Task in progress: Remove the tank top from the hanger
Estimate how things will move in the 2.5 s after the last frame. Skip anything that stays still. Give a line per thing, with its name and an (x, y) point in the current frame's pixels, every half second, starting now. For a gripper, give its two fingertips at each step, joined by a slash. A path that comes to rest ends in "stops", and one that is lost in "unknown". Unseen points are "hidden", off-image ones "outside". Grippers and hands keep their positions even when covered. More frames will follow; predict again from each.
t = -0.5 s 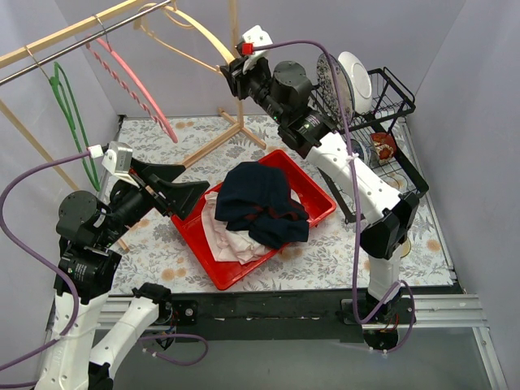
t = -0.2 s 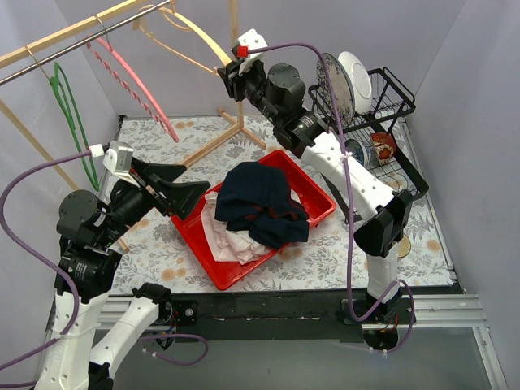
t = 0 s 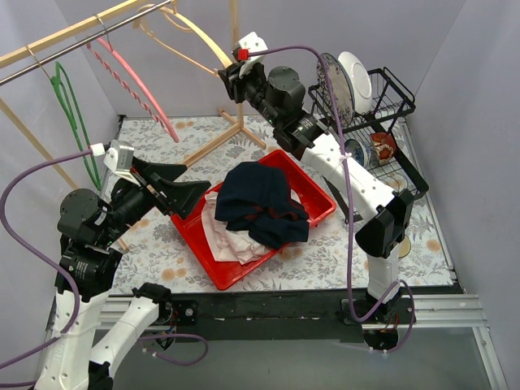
cream plastic hanger: (180, 42) (181, 47) (183, 51) (184, 53) stops
robot's left gripper: (187, 165)/(209, 180) (190, 162)/(213, 175) (192, 158)/(214, 171) (194, 153)/(216, 166) (199, 160)/(220, 170) (197, 159)/(218, 170)
robot's right gripper: (221, 71)/(228, 66) (217, 72)/(224, 68) (233, 94)/(262, 75) (280, 154)/(307, 139) (295, 174)/(320, 163) (292, 176)/(317, 165)

